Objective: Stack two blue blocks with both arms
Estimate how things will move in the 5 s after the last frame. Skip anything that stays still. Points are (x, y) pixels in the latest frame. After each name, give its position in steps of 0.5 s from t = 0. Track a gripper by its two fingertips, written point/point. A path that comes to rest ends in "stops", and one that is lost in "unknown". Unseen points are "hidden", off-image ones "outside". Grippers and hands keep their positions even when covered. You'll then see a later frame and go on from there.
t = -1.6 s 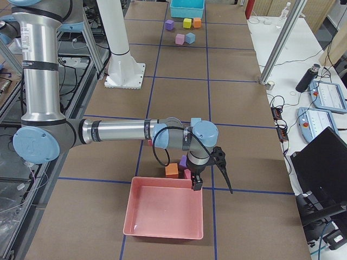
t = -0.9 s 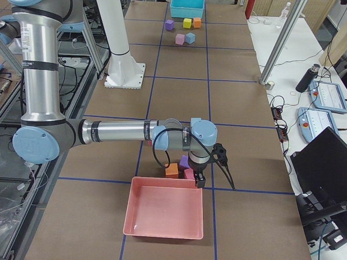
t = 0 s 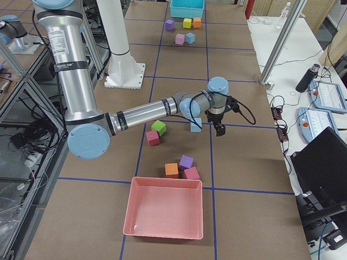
light blue block: (196, 125) (196, 125) (196, 125) (196, 125) (196, 124) (196, 121) (197, 100) (195, 88) (191, 82) (187, 77) (185, 75)
robot's right gripper: (210, 123)/(218, 136) (203, 117)/(205, 129) (198, 117)/(199, 128) (195, 118)/(197, 129) (194, 122)/(196, 133) (195, 119)/(197, 126) (199, 96)/(201, 102) (193, 82)/(193, 87) (186, 73)/(185, 78) stops

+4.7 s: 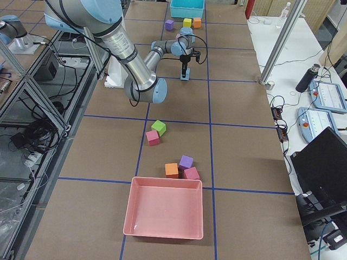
robot's left gripper: outside outside outside outside outside (211, 0)/(206, 5) (206, 13)/(201, 17) (199, 26)/(193, 29) (196, 31)/(190, 34) (194, 34)/(188, 36) (192, 36)/(186, 39)
robot's right gripper: (184, 73)/(184, 78) (185, 74)/(185, 78) (193, 62)/(193, 70) (214, 68)/(216, 77) (227, 84)/(232, 95) (226, 118)/(231, 133) (206, 158)/(212, 176) (201, 164)/(207, 182) stops

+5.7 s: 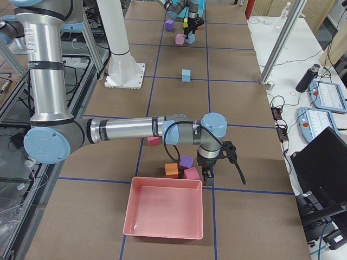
light blue block: (190, 38) (191, 38) (195, 39) (201, 42) (198, 49) (191, 57) (186, 65) (186, 67) stops
robot's left gripper: (192, 37)/(186, 40) (191, 38)/(186, 41) (193, 39)/(189, 42) (200, 43)/(196, 45) (202, 47)/(200, 50) (190, 57)/(189, 61) (184, 65)/(183, 70) (184, 67)/(183, 72) (184, 68)/(184, 73) (184, 67)/(184, 73) (188, 65)/(187, 72)

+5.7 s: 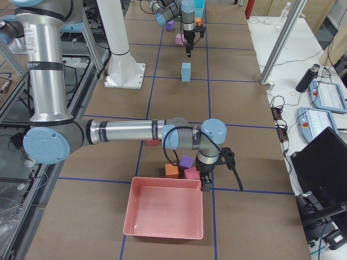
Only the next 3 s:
robot's left gripper: (191, 52)/(189, 59) (199, 35)/(195, 41) (200, 11)/(198, 16) (192, 2)/(191, 6) outside/(188, 3) stops
robot's right gripper: (199, 171)/(203, 189) (197, 172)/(201, 190) (194, 172)/(197, 191) stops

